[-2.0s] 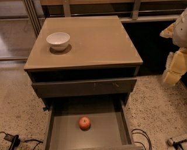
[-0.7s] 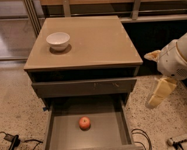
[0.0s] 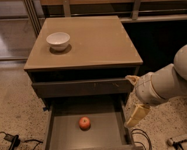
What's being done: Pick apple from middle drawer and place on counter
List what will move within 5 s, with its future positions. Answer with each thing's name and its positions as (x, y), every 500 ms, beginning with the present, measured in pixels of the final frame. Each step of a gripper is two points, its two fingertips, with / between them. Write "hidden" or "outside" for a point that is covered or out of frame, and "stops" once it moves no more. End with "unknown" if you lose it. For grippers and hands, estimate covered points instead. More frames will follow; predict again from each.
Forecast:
robot gripper: (125, 77)/(126, 126) (124, 79)/(124, 127) (119, 84)/(120, 130) (114, 90)/(115, 131) (109, 96)/(109, 135) (103, 103)/(103, 139) (96, 110)/(95, 142) (95, 105)/(93, 137) (95, 100)/(92, 132) (92, 102)/(88, 131) (89, 103)/(85, 131)

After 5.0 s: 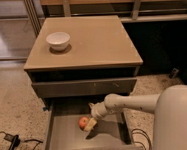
red apple: (85, 123) (85, 123) (85, 123) (85, 123) (85, 123) (79, 126) (65, 132) (59, 129) stops
robot gripper: (89, 103)/(85, 131) (88, 104)/(85, 131) (87, 105)/(84, 133) (84, 109)/(82, 138) (82, 113)/(80, 143) (81, 118)/(79, 139) (78, 127)/(78, 130) (78, 127)/(78, 130) (78, 127)/(78, 130) (78, 124)/(78, 133) (78, 116)/(77, 144)

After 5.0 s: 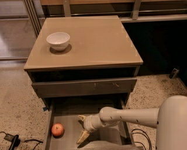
red apple: (58, 130) (58, 130) (58, 130) (58, 130) (58, 130) (57, 130) (57, 132) (57, 132) (58, 132) (61, 131) (67, 132)
robot gripper: (78, 116)/(77, 144) (71, 115)/(73, 147) (70, 115)/(72, 146) (63, 115)/(65, 147) (56, 116)/(58, 148) (55, 117)/(56, 145) (53, 124)/(53, 139) (53, 124)/(54, 139) (53, 124)/(54, 139) (57, 123)/(57, 139) (62, 123)/(64, 141)

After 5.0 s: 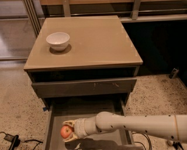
red apple: (67, 132) (75, 125) (92, 113) (93, 109) (94, 95) (94, 79) (95, 63) (95, 56) (95, 48) (95, 45) (95, 49)
robot gripper: (62, 123)/(64, 141) (70, 116)/(72, 136) (86, 103)/(88, 125) (86, 99)/(88, 121) (87, 85)/(89, 106) (87, 69)/(90, 90) (87, 54)/(91, 73) (87, 47)/(92, 65) (88, 40)/(92, 57) (88, 37)/(92, 52) (89, 41)/(92, 56)

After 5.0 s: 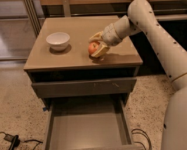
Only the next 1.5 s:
robot gripper: (89, 41)/(92, 56) (89, 41)/(92, 56) (89, 41)/(92, 56) (91, 34)/(99, 63)

